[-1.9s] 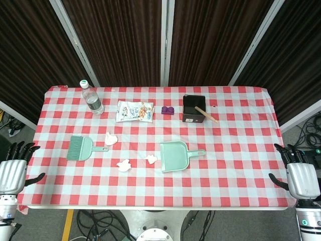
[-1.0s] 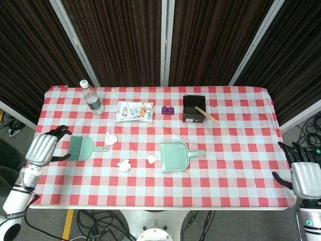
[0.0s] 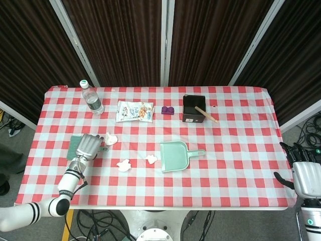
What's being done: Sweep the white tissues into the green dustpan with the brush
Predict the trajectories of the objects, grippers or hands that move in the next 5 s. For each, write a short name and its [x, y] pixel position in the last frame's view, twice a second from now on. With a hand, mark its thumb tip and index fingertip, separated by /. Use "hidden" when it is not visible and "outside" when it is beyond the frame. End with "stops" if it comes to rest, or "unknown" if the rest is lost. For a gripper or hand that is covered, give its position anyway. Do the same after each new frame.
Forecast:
green hand brush: [85, 148] [85, 148] [85, 148] [87, 148] [88, 150] [86, 153] [89, 155] [90, 156] [92, 157] [93, 154] [98, 141]
left robot hand: [100, 150]/[103, 139] [99, 151]/[102, 140] [99, 151]/[103, 142] [101, 151]/[104, 141] [99, 149]/[100, 140] [97, 152]/[98, 144] [100, 155]/[101, 147] [101, 156]/[102, 148] [102, 158]/[104, 150] [103, 154]/[105, 146] [107, 139]/[108, 131]
right robot hand: [274, 172]/[280, 143] [275, 173]/[281, 143] [276, 173]/[282, 143] [275, 174]/[282, 144] [250, 171]/[247, 149] [216, 165]/[210, 149] [202, 160]/[196, 148] [198, 159]/[192, 148] [195, 157]/[190, 148] [194, 153]/[188, 143] [191, 156]/[184, 145]

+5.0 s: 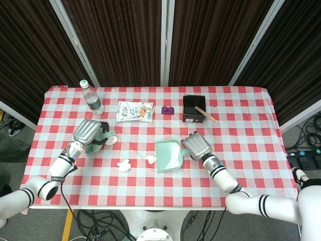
green hand brush: [98, 141] [114, 141] [131, 150] [122, 150] [119, 163] [133, 156] [140, 152] [143, 149] [149, 150] [151, 149] [139, 147]
green dustpan: [173, 156] [171, 155] [167, 153] [165, 154] [166, 155] [166, 155] [164, 153] [161, 150] stops
crumpled white tissue: [111, 139] hidden hidden [133, 148] [133, 148] hidden hidden hidden hidden hidden [160, 144]
crumpled white tissue: [124, 165] [124, 165] [124, 166] [126, 168] [126, 168] [134, 165] hidden [143, 159] hidden [152, 156] [152, 156]
small crumpled white tissue: [151, 159] [149, 159] [148, 158] [146, 159] [148, 160] [148, 160] [150, 159] [151, 158] [157, 157] [161, 156] [162, 155]
left robot hand: [107, 139]/[108, 131] [124, 140]/[125, 132] [140, 150]/[142, 142] [129, 148]/[129, 140] [126, 161]/[125, 153] [140, 154]/[139, 147] [147, 149]/[145, 141] [149, 145]/[148, 138] [157, 145]/[155, 138] [161, 145]/[159, 137] [146, 144]/[144, 136]
right robot hand: [191, 156]/[184, 145] [188, 155]/[181, 145] [184, 155]/[177, 144] [182, 154]/[174, 144] [183, 154]/[175, 144] [183, 154]/[176, 144] [181, 153]/[175, 143] [178, 151]/[172, 141] stops

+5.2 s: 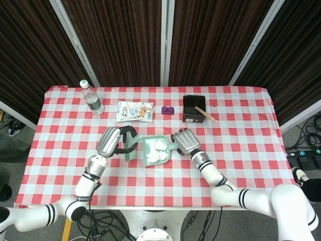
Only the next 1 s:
green hand brush: [131, 146] [112, 146] [105, 149]
left robot hand: [137, 144]/[135, 136] [120, 145]/[119, 137] [116, 151]/[119, 143]
right robot hand: [178, 150]/[173, 141] [183, 151]/[172, 131] [210, 145]/[202, 122]

